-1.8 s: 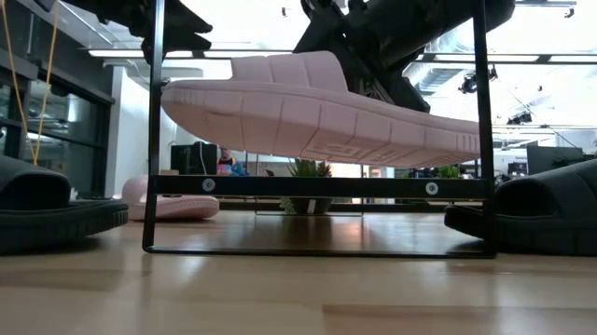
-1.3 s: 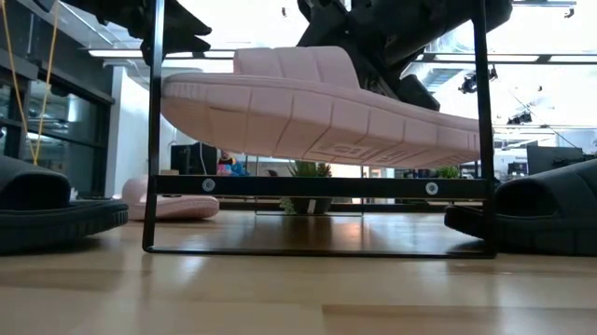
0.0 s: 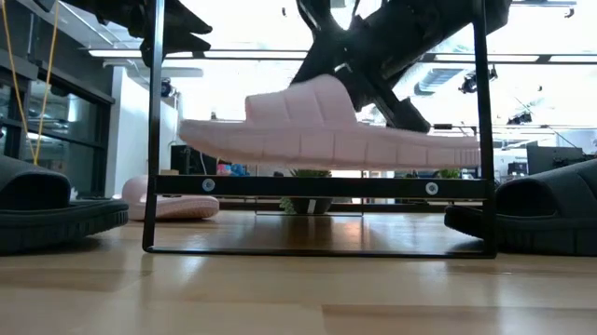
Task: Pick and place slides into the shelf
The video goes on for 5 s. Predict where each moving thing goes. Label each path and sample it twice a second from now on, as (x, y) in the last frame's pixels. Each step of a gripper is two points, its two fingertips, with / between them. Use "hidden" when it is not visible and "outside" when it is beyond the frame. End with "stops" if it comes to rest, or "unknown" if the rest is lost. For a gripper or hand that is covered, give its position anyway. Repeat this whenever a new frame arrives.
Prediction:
pink slide sandal: (326, 131) (323, 137) (320, 128) (320, 124) (321, 131) (321, 128) (309, 105) (312, 105) (315, 106) (318, 108) (323, 119)
robot's left gripper: (209, 48)/(212, 36) (209, 48)/(212, 36) (209, 48)/(212, 36) (209, 48)/(211, 35) (207, 53)/(209, 44) (208, 52)/(209, 47) stops
robot's right gripper: (279, 115)/(280, 116) (279, 116)/(279, 118) (274, 110)/(275, 111) (276, 111)/(276, 112) (275, 114)/(276, 115) (277, 113)/(277, 114) (264, 82)/(264, 83) (270, 91)/(270, 92) (267, 86)/(273, 95) (255, 61)/(265, 82) (267, 79)/(283, 99)

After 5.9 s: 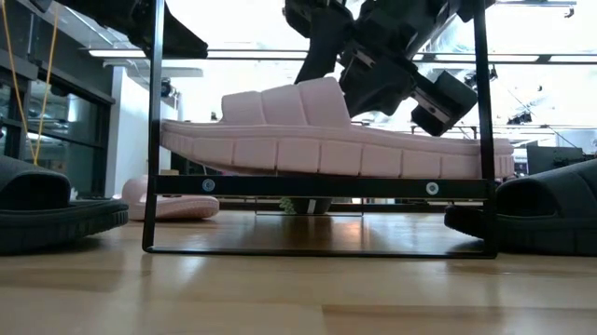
robot's left gripper: (206, 56)/(207, 51) (205, 59)/(206, 54) (204, 60)/(205, 55) (197, 53)/(198, 48) (191, 57)/(192, 50) (195, 48)/(196, 41) (192, 37)/(194, 30) (175, 70)/(179, 66) (172, 70)/(177, 67) (173, 69)/(178, 66) (176, 63)/(181, 60)
robot's right gripper: (294, 115)/(317, 133) (294, 116)/(316, 135) (330, 107)/(353, 123) (315, 114)/(330, 127) (312, 119)/(323, 127) (300, 108)/(309, 115) (290, 93)/(296, 98) (293, 98)/(298, 101) (283, 115)/(288, 113) (261, 131)/(267, 128) (223, 157)/(229, 153)

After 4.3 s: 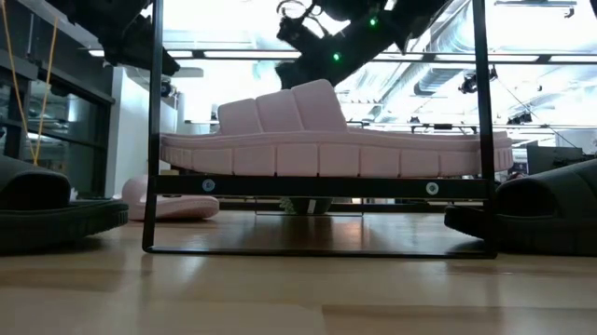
robot's left gripper: (171, 72)/(176, 69) (175, 65)/(180, 62) (175, 64)/(181, 61) (175, 64)/(181, 61) (176, 63)/(181, 60) (176, 63)/(182, 60) (176, 63)/(182, 59) (173, 68)/(178, 65) (158, 84)/(164, 83) (153, 100)/(160, 98) (170, 124)/(177, 119)
robot's right gripper: (266, 115)/(272, 113) (245, 146)/(251, 143) (200, 164)/(207, 159) (195, 182)/(202, 176) (194, 178)/(201, 173) (195, 180)/(202, 175) (190, 178)/(197, 174) (198, 172)/(205, 168) (207, 146)/(214, 142) (235, 110)/(241, 108) (278, 41)/(283, 43)

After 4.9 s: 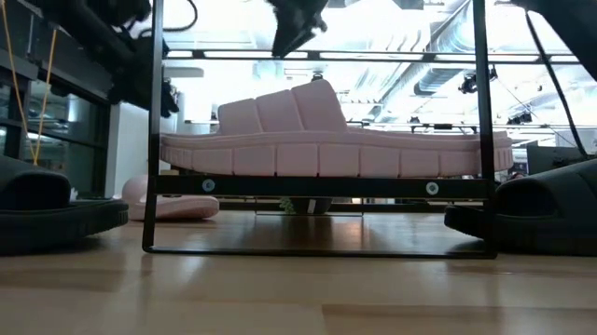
pink slide sandal: (165, 200) (165, 200) (165, 200) (165, 200) (165, 200) (170, 199) (171, 198) (172, 184) (170, 152) (164, 86) (139, 51)
robot's left gripper: (165, 113)/(172, 109) (172, 161)/(179, 152) (161, 168)/(168, 157) (161, 173)/(169, 163) (160, 182)/(166, 170) (170, 179)/(175, 167) (173, 175)/(173, 174) (178, 167)/(178, 166) (169, 127)/(169, 127) (159, 66)/(159, 66) (144, 21)/(144, 21)
robot's right gripper: (274, 54)/(279, 55) (304, 15)/(308, 19) (312, 19)/(315, 22) (310, 16)/(313, 20) (310, 16)/(312, 20) (309, 15)/(312, 20) (309, 15)/(312, 20) (310, 17)/(313, 21) (314, 24)/(317, 29) outside outside

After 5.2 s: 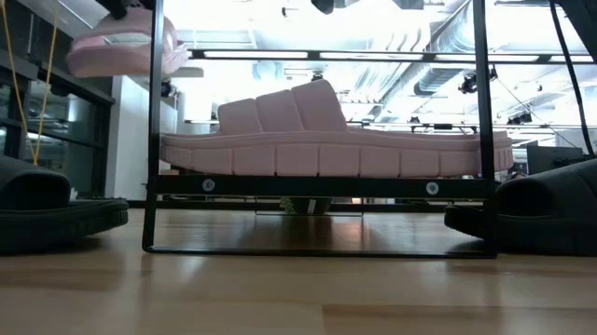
pink slide sandal: (127, 47) (137, 19) (138, 6) (142, 15) (145, 8) (138, 4) (128, 1) (131, 1) (138, 1) (144, 12) (188, 67)
robot's left gripper: (134, 26)/(134, 26) outside outside outside outside outside outside outside outside outside (164, 4)/(144, 0)
robot's right gripper: outside outside outside outside outside/(243, 0) outside/(233, 13) outside/(235, 24) outside/(223, 14) outside/(218, 11) outside/(215, 3) (228, 28)/(230, 32)

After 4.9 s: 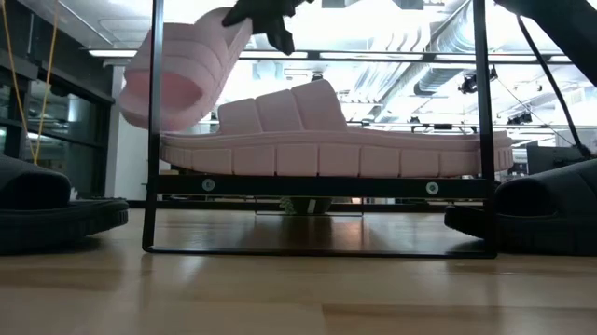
pink slide sandal: (185, 73) (211, 31) hidden hidden hidden hidden hidden hidden hidden hidden (326, 65)
robot's left gripper: (159, 2)/outside outside outside outside (209, 4)/outside (208, 6)/outside (211, 20)/(212, 13) (215, 10)/(213, 0) (214, 9)/(212, 1) (213, 10)/(210, 2) (211, 13)/(207, 4)
robot's right gripper: (227, 25)/(228, 30) (249, 15)/(250, 19) outside outside outside outside outside outside outside (396, 20)/(397, 26) (404, 69)/(405, 75)

